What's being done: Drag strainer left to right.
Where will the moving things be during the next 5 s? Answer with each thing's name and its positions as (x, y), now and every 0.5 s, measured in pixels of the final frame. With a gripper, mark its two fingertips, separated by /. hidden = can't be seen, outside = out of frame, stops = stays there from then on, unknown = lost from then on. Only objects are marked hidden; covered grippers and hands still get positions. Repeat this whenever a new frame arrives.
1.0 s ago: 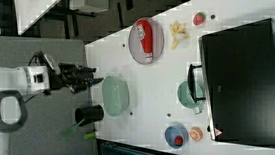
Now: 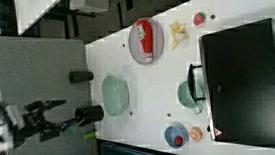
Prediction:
green strainer: (116, 95) (116, 95) (116, 95) (116, 95) (118, 94) (122, 92) (126, 91) (132, 90) (145, 87) (155, 87) (160, 88)
robot gripper: (66, 101)/(80, 117) (82, 101)/(89, 118) (98, 100)/(99, 118) (113, 96)/(115, 110) (120, 89)/(123, 105) (125, 84)/(128, 102) (130, 82)/(132, 101) (136, 81)/(139, 100) (152, 79)/(154, 99) (164, 77)/(165, 99) (169, 79)/(171, 100)

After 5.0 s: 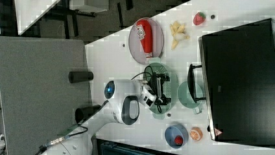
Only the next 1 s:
robot gripper: (170, 79)/(171, 100) (145, 79)/(150, 99) (120, 79)/(129, 97)

